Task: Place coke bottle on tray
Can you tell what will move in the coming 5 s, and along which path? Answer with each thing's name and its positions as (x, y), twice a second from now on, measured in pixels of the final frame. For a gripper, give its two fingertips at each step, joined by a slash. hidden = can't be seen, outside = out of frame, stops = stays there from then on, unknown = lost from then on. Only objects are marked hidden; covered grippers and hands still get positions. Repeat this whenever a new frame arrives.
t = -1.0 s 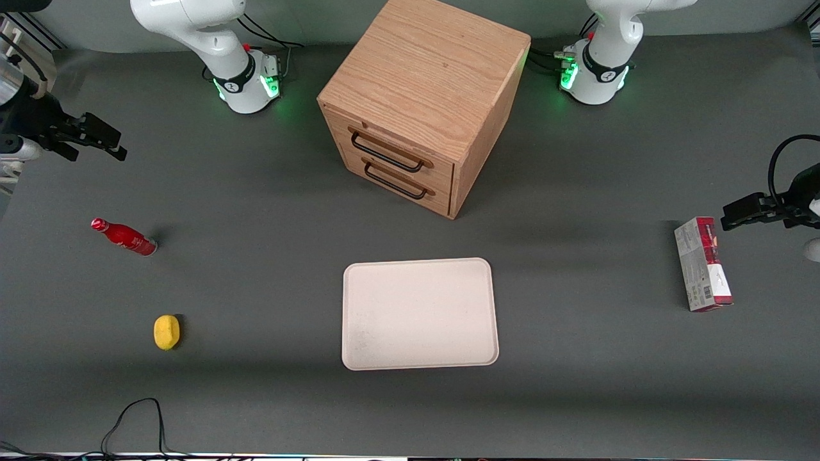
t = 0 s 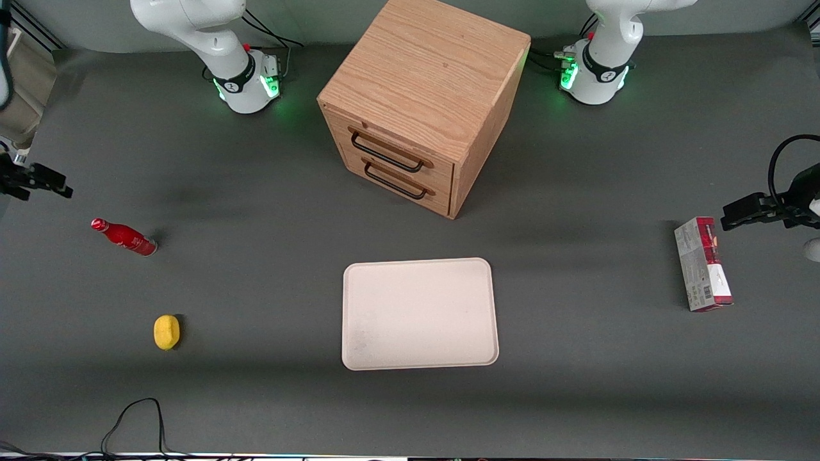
red coke bottle: (127, 238) (127, 238) (127, 238) (129, 239) (133, 240) (205, 266) (310, 312) (359, 332) stops
gripper: (29, 196)/(69, 194) (80, 231)/(114, 228) (95, 231)/(118, 229) (108, 236)/(119, 234) (98, 242)/(113, 240) (163, 253)/(180, 250) (298, 311)/(312, 306) (343, 327)/(356, 323) (331, 336)/(364, 326) (247, 301)/(293, 295) (113, 204)/(161, 206)

